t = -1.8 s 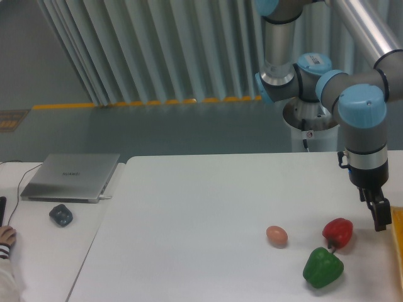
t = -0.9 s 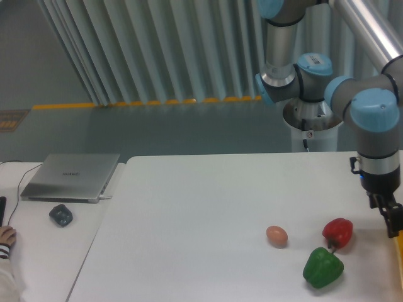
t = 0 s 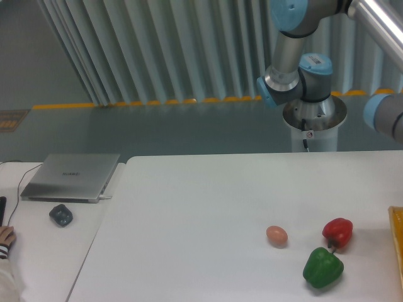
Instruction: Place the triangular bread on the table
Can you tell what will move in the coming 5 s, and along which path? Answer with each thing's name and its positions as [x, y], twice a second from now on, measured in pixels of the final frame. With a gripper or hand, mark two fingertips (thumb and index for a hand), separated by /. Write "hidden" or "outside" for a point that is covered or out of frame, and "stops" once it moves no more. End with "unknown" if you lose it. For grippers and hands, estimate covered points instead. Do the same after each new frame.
human hand: [1, 232]/[8, 227] [1, 232]/[8, 227] [1, 231]/[9, 226] [2, 225]/[13, 221] [3, 222]/[17, 219] [6, 222]/[21, 219] [5, 223]/[20, 220] [3, 224]/[17, 221] stops

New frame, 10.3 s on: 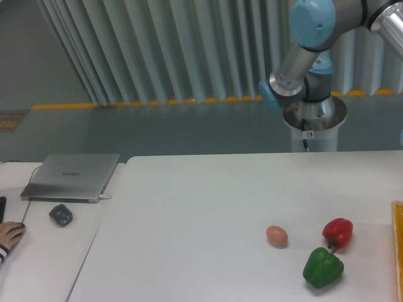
triangular bread: hidden hidden hidden hidden hidden hidden hidden [351, 201] [310, 209] [310, 209] [317, 211]
gripper: outside outside outside outside outside outside outside [363, 190]/[359, 186] [315, 201]/[312, 196] [319, 199]/[316, 193] [318, 201]/[314, 193]

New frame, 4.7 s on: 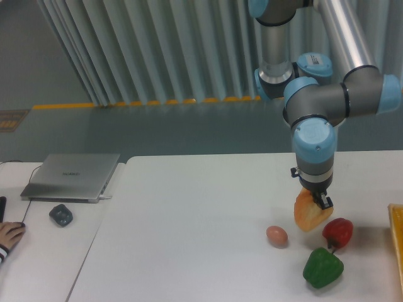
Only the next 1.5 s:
triangular bread: [311, 209] [322, 212] stops
gripper: [318, 199]/[315, 194] [325, 210]/[312, 182] [335, 212]/[322, 184] [353, 226]/[337, 200]

